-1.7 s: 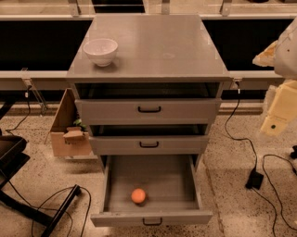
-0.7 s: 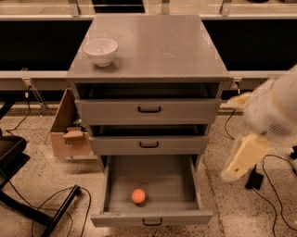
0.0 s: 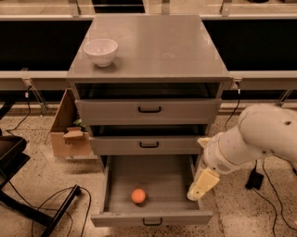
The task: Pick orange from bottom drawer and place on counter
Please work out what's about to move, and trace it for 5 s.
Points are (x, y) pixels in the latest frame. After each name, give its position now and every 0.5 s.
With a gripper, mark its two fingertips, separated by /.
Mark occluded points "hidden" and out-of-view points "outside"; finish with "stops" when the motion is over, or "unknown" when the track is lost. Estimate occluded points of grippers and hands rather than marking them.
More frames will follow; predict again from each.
robot gripper: (191, 197)/(199, 141) (181, 189)/(192, 138) (171, 182)/(185, 136) (164, 177)/(177, 135) (162, 179)/(172, 141) (162, 190)/(169, 155) (161, 196)/(167, 163) (156, 198)/(162, 166) (147, 199)/(149, 167) (144, 201)/(144, 169) (140, 203)/(140, 171)

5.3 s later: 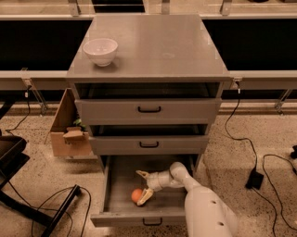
orange: (138, 196) (138, 196) (138, 196) (138, 196) (137, 195) (137, 195) (139, 195) (155, 181) (170, 175) (186, 172) (195, 165)
robot gripper: (138, 204)/(137, 172) (139, 206)/(136, 174) (139, 207)/(135, 176) (135, 205)/(132, 185) (132, 203)/(130, 188) (132, 202)/(130, 189) (134, 202)/(132, 189) (149, 188)/(148, 174) (164, 182)/(163, 166) (179, 180)/(176, 162) (188, 173)/(184, 155)

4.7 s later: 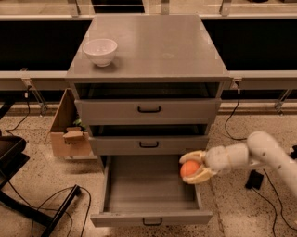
orange: (191, 170) (197, 162) (203, 153) (212, 124) (223, 85) (233, 62) (242, 38) (235, 26) (218, 17) (204, 14) (194, 21)
robot gripper: (184, 179)/(181, 161) (190, 170)/(186, 152) (195, 161)/(192, 143) (203, 130)/(202, 112) (213, 88)/(213, 72) (220, 64)/(224, 47) (227, 40)/(236, 22) (220, 28)/(229, 10) (204, 18)/(214, 3) (191, 13)/(202, 2) (180, 19)/(194, 7)

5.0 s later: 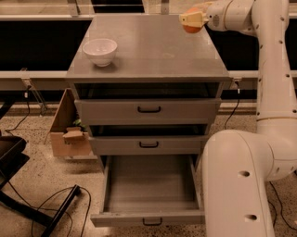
orange: (194, 21) (191, 27) (189, 33) (188, 39) (188, 44) (188, 48) (191, 49) stops
robot gripper: (180, 19)/(194, 7) (178, 24)/(192, 13) (176, 30)/(189, 20) (175, 36)/(188, 26) (175, 41)/(189, 32) (176, 44)/(189, 36) (173, 47)/(194, 35) (170, 49)/(198, 34) (173, 47)/(201, 32) (181, 42)/(210, 27) (205, 41)/(233, 25)

